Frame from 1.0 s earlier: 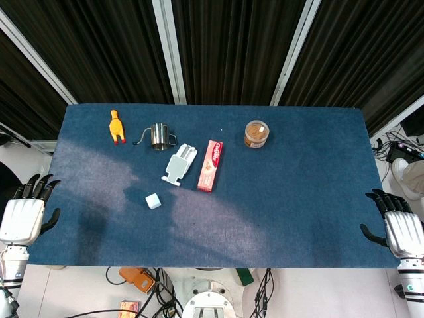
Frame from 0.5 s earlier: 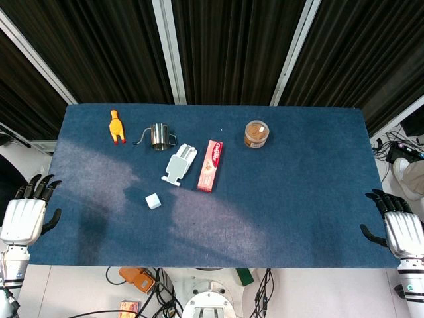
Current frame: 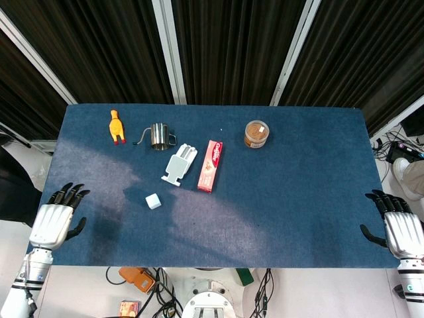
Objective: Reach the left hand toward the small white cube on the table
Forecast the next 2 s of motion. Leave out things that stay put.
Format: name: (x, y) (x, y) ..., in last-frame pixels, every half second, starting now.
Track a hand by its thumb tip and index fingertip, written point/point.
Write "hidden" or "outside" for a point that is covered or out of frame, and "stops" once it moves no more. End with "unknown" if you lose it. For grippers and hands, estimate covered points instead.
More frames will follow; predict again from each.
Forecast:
left robot hand: (85, 217)/(90, 191) (130, 222)/(140, 197) (148, 219)/(161, 198) (150, 211)/(166, 191) (148, 208)/(159, 192)

